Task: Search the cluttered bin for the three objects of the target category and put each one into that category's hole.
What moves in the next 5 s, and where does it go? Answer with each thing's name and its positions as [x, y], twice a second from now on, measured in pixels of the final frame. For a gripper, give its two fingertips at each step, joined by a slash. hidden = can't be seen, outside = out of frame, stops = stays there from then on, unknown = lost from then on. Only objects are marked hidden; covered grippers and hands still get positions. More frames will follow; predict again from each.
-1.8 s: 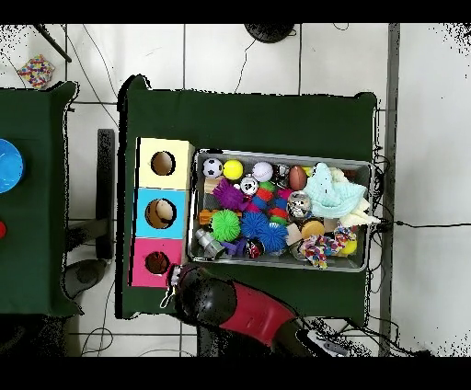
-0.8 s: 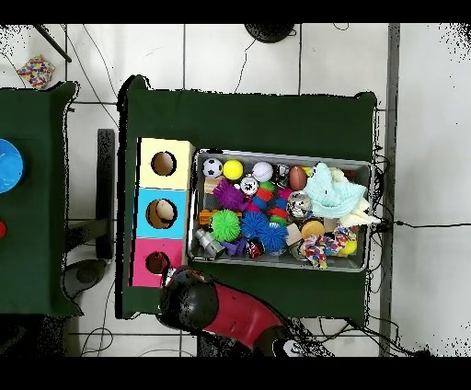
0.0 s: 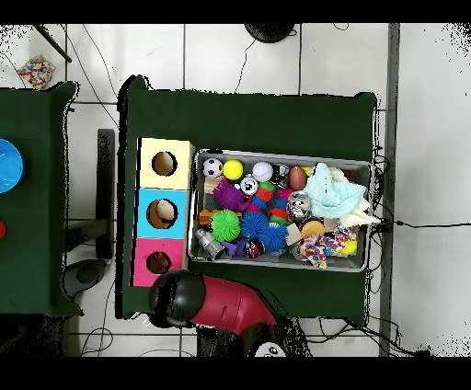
yellow plush duck with white loop: hidden hidden [175, 271] [168, 271] [161, 275] [160, 271] [158, 271] [149, 276] [147, 277] stops
gripper: [184, 292]/[184, 292] [189, 282]/[189, 282] [192, 262]/[192, 262] [180, 256]/[180, 256] [173, 265]/[173, 265] [173, 255]/[173, 255] [169, 253]/[169, 253] [158, 262]/[158, 262] [157, 264]/[157, 264] stops

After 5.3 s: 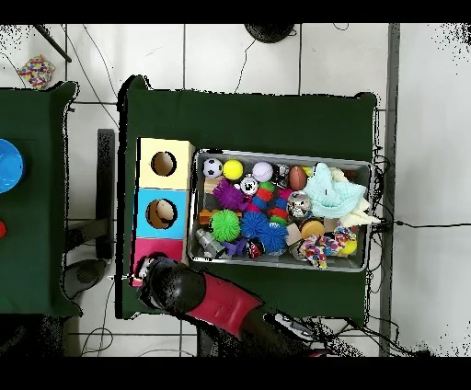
yellow plush duck with white loop: [144, 278] [144, 278] hidden hidden hidden [158, 262] stops
gripper: [146, 264]/[160, 268] [147, 265]/[162, 270] [149, 265]/[164, 269] [156, 264]/[172, 267] [172, 255]/[187, 258] [182, 252]/[197, 255] [186, 248]/[201, 252] [192, 255]/[207, 260] [187, 256]/[201, 262] [178, 262]/[192, 267] [167, 263]/[181, 269]

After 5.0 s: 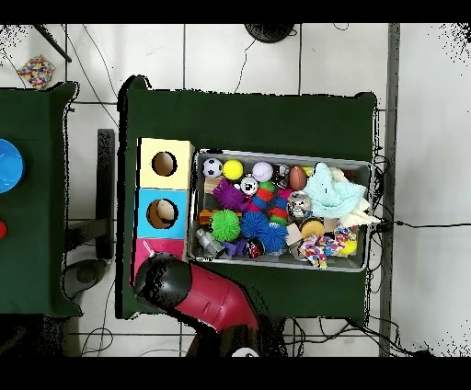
gripper: [167, 264]/[182, 269] [161, 266]/[176, 272] [166, 274]/[166, 274] [165, 274]/[165, 274] [157, 267]/[157, 267] [158, 268]/[158, 268] [157, 287]/[157, 287] stops

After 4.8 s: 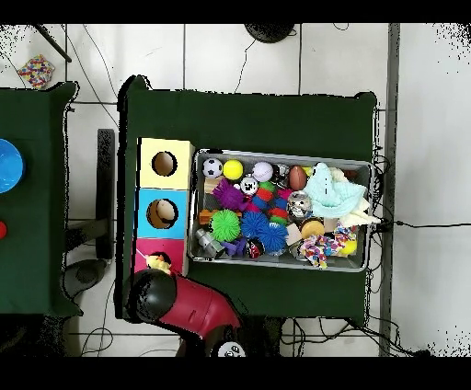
gripper: [161, 286]/[161, 286] [161, 284]/[161, 284] [162, 280]/[162, 280] [163, 271]/[163, 271] [166, 265]/[166, 265] [167, 262]/[167, 262] [174, 258]/[174, 258] [180, 258]/[180, 258] [179, 258]/[179, 258] [175, 262]/[175, 262] [171, 266]/[171, 266]

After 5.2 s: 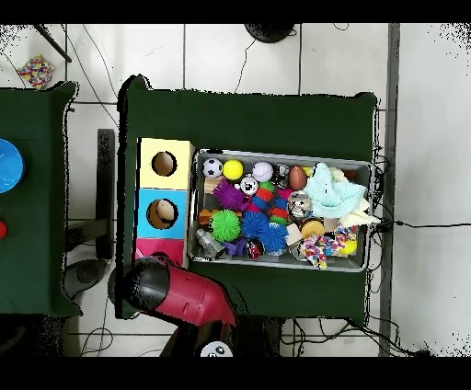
gripper: [170, 267]/[170, 267] [174, 267]/[174, 267] [185, 276]/[185, 276] [191, 272]/[191, 272] [188, 268]/[188, 268] [174, 271]/[174, 271] [171, 272]/[171, 272] [165, 266]/[165, 266] [157, 264]/[157, 264] [157, 266]/[157, 266] [163, 268]/[163, 268]

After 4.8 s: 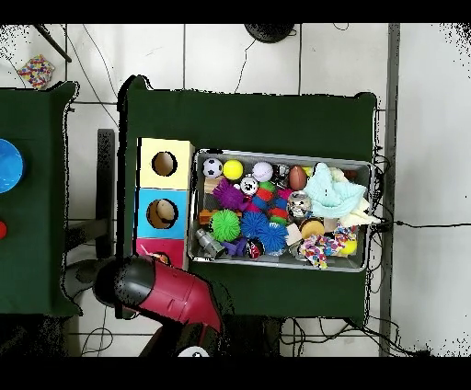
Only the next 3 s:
gripper: [161, 268]/[161, 268] [164, 264]/[164, 264] [171, 261]/[171, 261] [170, 264]/[170, 264] [167, 266]/[167, 266] [164, 271]/[164, 271] [174, 283]/[174, 283]

